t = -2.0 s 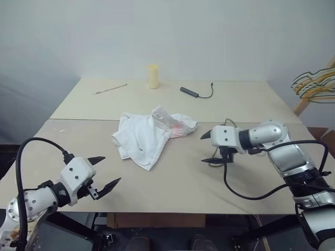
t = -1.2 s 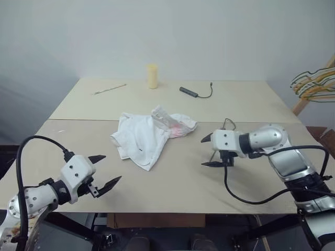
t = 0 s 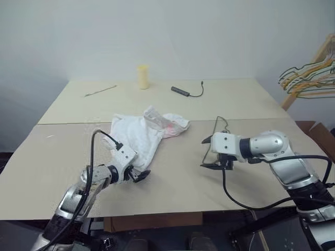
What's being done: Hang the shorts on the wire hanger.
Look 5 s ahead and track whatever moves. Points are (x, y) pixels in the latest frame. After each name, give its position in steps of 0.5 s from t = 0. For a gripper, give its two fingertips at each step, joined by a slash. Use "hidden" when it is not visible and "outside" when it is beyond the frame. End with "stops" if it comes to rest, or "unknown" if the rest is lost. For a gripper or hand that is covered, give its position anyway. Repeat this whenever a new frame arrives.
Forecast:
white shorts: (142, 136) (140, 136) (137, 136) (141, 146) (138, 147) (140, 147) (140, 146) (142, 176) (136, 183) stops
left gripper: (136, 157)/(151, 170) (143, 164)/(147, 167) (131, 166)/(134, 168) (118, 185)/(121, 188) (120, 184)/(123, 187) (115, 184)/(119, 187) (105, 185)/(109, 187) (103, 242)/(107, 246) (76, 250)/(80, 250) (91, 220)/(94, 236) (93, 186)/(100, 214)
right gripper: (201, 143)/(200, 165) (202, 143)/(200, 165) (197, 132)/(196, 155) (174, 132)/(179, 154) (177, 153)/(183, 170) (181, 156)/(184, 164) (189, 156)/(191, 161) (199, 183)/(199, 186) (198, 191)/(198, 195) (203, 165)/(202, 178) (216, 136)/(207, 152)

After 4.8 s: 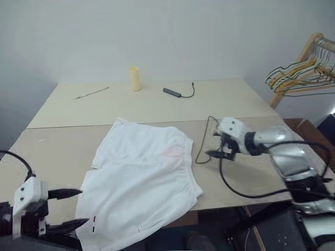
white shorts: (135, 183) (131, 184) (126, 186) (122, 186) stops
green wire hanger: (212, 140) (215, 139) (216, 139) (214, 138) (213, 138) (211, 134) (183, 101) (157, 80) (153, 86) (152, 91) (141, 85)
left gripper: (83, 191)/(90, 219) (110, 178)/(115, 205) (124, 167)/(129, 194) (132, 163)/(137, 190) (137, 162)/(142, 190) (139, 145)/(148, 166) (142, 103)/(147, 112) (145, 83)/(146, 86) (148, 88)/(149, 90) (146, 92)/(148, 94) (130, 89)/(131, 92)
right gripper: (213, 134)/(205, 152) (220, 139)/(211, 153) (224, 137)/(212, 146) (217, 137)/(207, 148) (211, 142)/(207, 150) (209, 142)/(207, 146) (189, 125)/(187, 127) (171, 114)/(169, 116) (168, 116)/(166, 119) (178, 120)/(173, 131) (196, 144)/(196, 152)

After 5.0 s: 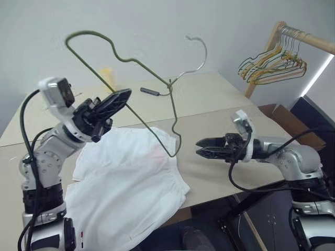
white shorts: (121, 187) (122, 186) (123, 186) (122, 186) (123, 186) (122, 186) (122, 186) (121, 186) (121, 186) (124, 183) (125, 181)
green wire hanger: (141, 85) (144, 85) (145, 85) (153, 79) (182, 95) (209, 145) (216, 161) (209, 160) (197, 156) (191, 150) (185, 139)
left gripper: (130, 89)/(131, 92) (132, 89)/(133, 92) (134, 90)/(135, 92) (137, 107)/(141, 115) (137, 138)/(143, 157) (135, 145)/(140, 168) (136, 149)/(141, 171) (137, 150)/(142, 172) (137, 150)/(143, 172) stops
right gripper: (196, 144)/(196, 152) (182, 147)/(183, 155) (170, 150)/(171, 157) (171, 146)/(170, 148) (193, 151)/(192, 152) (225, 182)/(224, 184) (234, 191)/(233, 193) (228, 189)/(227, 191) (218, 185)/(218, 187) (210, 176)/(209, 178) (204, 166)/(204, 168)

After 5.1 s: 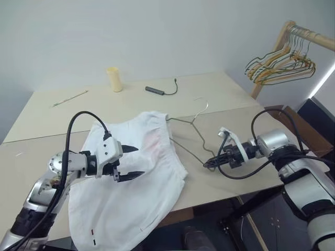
white shorts: (126, 180) (123, 180) (121, 183) (118, 184) (117, 185) (114, 185) (110, 185) (110, 185) (111, 185) (127, 178) (131, 174)
green wire hanger: (183, 136) (169, 134) (155, 142) (151, 142) (149, 142) (146, 136) (142, 129) (141, 125) (141, 123) (138, 124) (137, 130)
left gripper: (139, 150)/(145, 172) (114, 90)/(128, 113) (120, 113)/(118, 138) (126, 124)/(125, 140) (127, 132)/(129, 140) (123, 128)/(127, 135) (118, 124)/(122, 130) (117, 122)/(121, 127) (116, 121)/(120, 126) (113, 124)/(116, 129) (111, 128)/(115, 132)
right gripper: (204, 164)/(203, 166) (195, 162)/(194, 164) (189, 160)/(188, 162) (185, 159)/(185, 161) (183, 157)/(183, 159) (184, 141)/(181, 152) (184, 149)/(178, 162) (171, 164)/(166, 173) (166, 168)/(164, 171) (183, 150)/(182, 152) (188, 143)/(187, 144)

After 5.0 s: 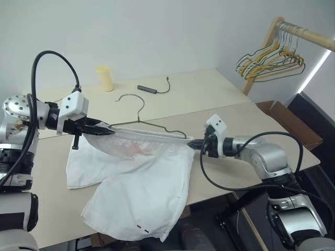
white shorts: (131, 174) (134, 174) (139, 171) (145, 168) (146, 167) (147, 168) (147, 168) (169, 158) (205, 150) (259, 134) (288, 132)
green wire hanger: (137, 130) (137, 134) (141, 132) (144, 130) (145, 129) (148, 131) (149, 131) (184, 117) (244, 115) (306, 99) hidden
left gripper: (111, 128)/(115, 132) (111, 130)/(115, 135) (117, 129)/(120, 133) (122, 127)/(125, 132) (124, 127)/(127, 131) (125, 128)/(129, 133) (127, 122)/(129, 134) (114, 80)/(127, 101) (131, 75)/(144, 98) (131, 75)/(144, 97) (140, 80)/(152, 102)
right gripper: (188, 143)/(187, 144) (191, 139)/(190, 141) (186, 135)/(185, 138) (181, 132)/(179, 135) (182, 123)/(179, 135) (178, 128)/(174, 136) (178, 131)/(173, 137) (204, 125)/(201, 129) (249, 128)/(246, 131) (298, 110)/(296, 113) outside

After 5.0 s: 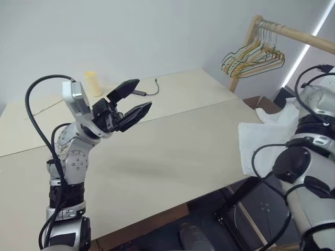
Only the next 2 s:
left gripper: (140, 80)/(152, 102) (142, 85)/(153, 108) (142, 84)/(152, 108) (142, 83)/(151, 108) (139, 85)/(148, 109)
right gripper: outside outside outside (323, 52)/(314, 63) (294, 54)/(292, 70)

